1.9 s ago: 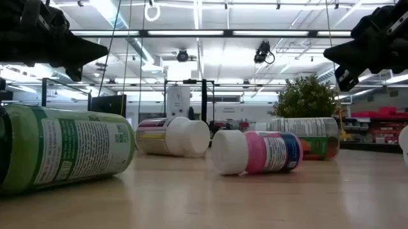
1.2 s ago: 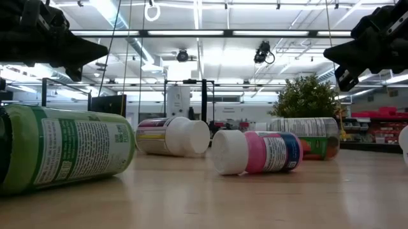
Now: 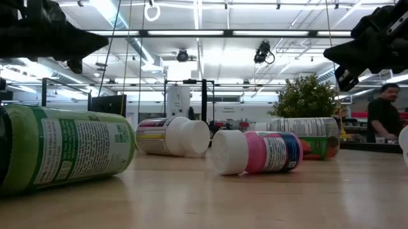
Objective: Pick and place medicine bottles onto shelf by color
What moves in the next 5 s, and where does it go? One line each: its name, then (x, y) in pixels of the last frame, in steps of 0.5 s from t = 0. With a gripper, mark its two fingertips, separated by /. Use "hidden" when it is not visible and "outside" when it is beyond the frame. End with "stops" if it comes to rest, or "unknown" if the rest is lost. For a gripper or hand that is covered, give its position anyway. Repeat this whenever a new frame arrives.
small potted plant: (305, 111) (305, 111) (305, 111) (305, 111) (305, 111) (301, 113) (286, 119) (276, 125) stops
robot's left gripper: (109, 41)/(109, 39) (103, 19)/(102, 15) (110, 24)/(113, 12) (133, 20)/(140, 13) (130, 28)/(134, 23) (119, 26)/(122, 19) (123, 36)/(126, 25) (138, 36)/(143, 18) (139, 20)/(143, 2) (139, 21)/(143, 6) (138, 19)/(142, 2)
robot's right gripper: (324, 55)/(323, 57) (324, 55)/(323, 57) (324, 55)/(323, 57) (324, 55)/(322, 56) (304, 78)/(305, 79) (272, 80)/(273, 81) (242, 69)/(242, 70) (251, 38)/(251, 40) (252, 15)/(252, 16) (250, 32)/(250, 33) (257, 61)/(259, 64)

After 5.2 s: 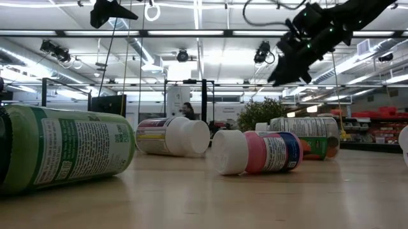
small potted plant: (275, 125) (275, 125) (275, 125) (275, 125) (275, 125) (275, 125) (275, 125) (275, 125) (276, 125) (281, 126) (286, 127)
robot's right gripper: (268, 84)/(274, 89) (280, 98)/(289, 100) (289, 109)/(294, 109) (291, 116)/(287, 112) (289, 122)/(284, 120) (286, 117)/(281, 114) (284, 120)/(279, 116) (283, 119)/(279, 117) (286, 126)/(282, 124) (287, 127)/(283, 125) (293, 127)/(290, 126)

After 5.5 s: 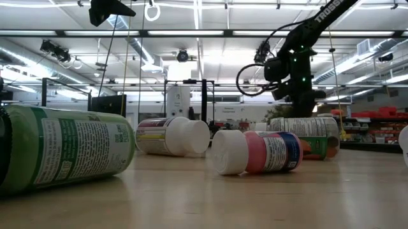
small potted plant: (292, 127) (290, 113) (292, 103) (307, 111) (309, 118) (305, 119) (309, 116) (313, 109) (316, 114) (315, 114) (313, 115)
robot's left gripper: (136, 15)/(137, 1) (136, 15)/(137, 1) (136, 15)/(137, 1) (136, 18)/(139, 5) (136, 19)/(140, 6) (135, 20)/(140, 8) stops
robot's right gripper: (306, 126)/(306, 126) (291, 103)/(291, 103) (299, 101)/(299, 101) (305, 100)/(305, 100) (308, 117)/(308, 117) (320, 134)/(320, 134) (306, 106)/(306, 106) (322, 119)/(322, 119) (325, 123)/(325, 123) (321, 123)/(325, 122) (305, 118)/(312, 118)

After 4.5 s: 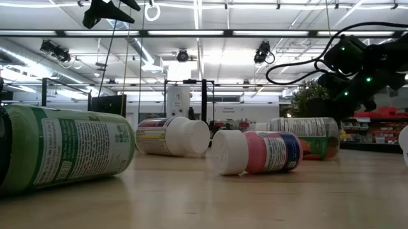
robot's left gripper: (135, 22)/(140, 10) (135, 22)/(140, 10) (135, 22)/(140, 11) (135, 21)/(141, 10) (146, 4)/outside outside (128, 8)/outside (122, 49)/(125, 38) (147, 45)/(144, 35) (200, 76)/(190, 70) (198, 115)/(182, 113)
robot's right gripper: (321, 123)/(325, 122) (305, 118)/(312, 118) (304, 121)/(316, 121) (306, 119)/(320, 121) (300, 107)/(309, 121) (303, 70)/(303, 78) (317, 61)/(317, 69) (321, 53)/(321, 61) (320, 53)/(320, 64) (321, 53)/(322, 71) (320, 53)/(321, 72)

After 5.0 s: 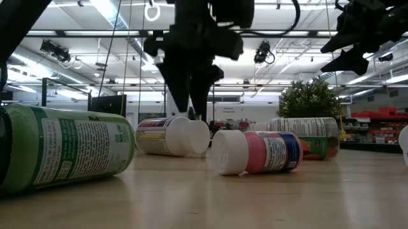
white bottle with magenta label: (172, 137) (172, 137) (176, 124) (180, 106) (188, 65) (185, 63) (183, 85) (186, 101) (191, 110) stops
robot's left gripper: (198, 115)/(182, 113) (202, 134)/(185, 135) (205, 143)/(194, 146) (209, 116)/(204, 120) (208, 56)/(217, 54) (187, 47)/(200, 42) (172, 72)/(185, 70) (178, 91)/(191, 89) (189, 95)/(202, 94) (188, 98)/(202, 96) (191, 80)/(205, 80)

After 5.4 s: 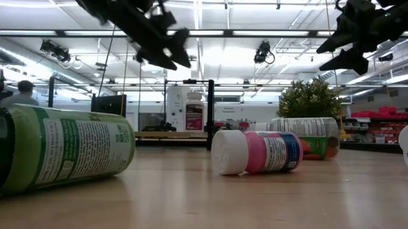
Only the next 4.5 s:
yellow medicine bottle: hidden hidden hidden hidden hidden hidden hidden hidden (81, 70) (125, 76)
robot's left gripper: (175, 67)/(188, 65) (99, 94)/(110, 88) (53, 62)/(56, 43) outside outside outside outside outside (83, 49)/(85, 41) (122, 61)/(117, 58)

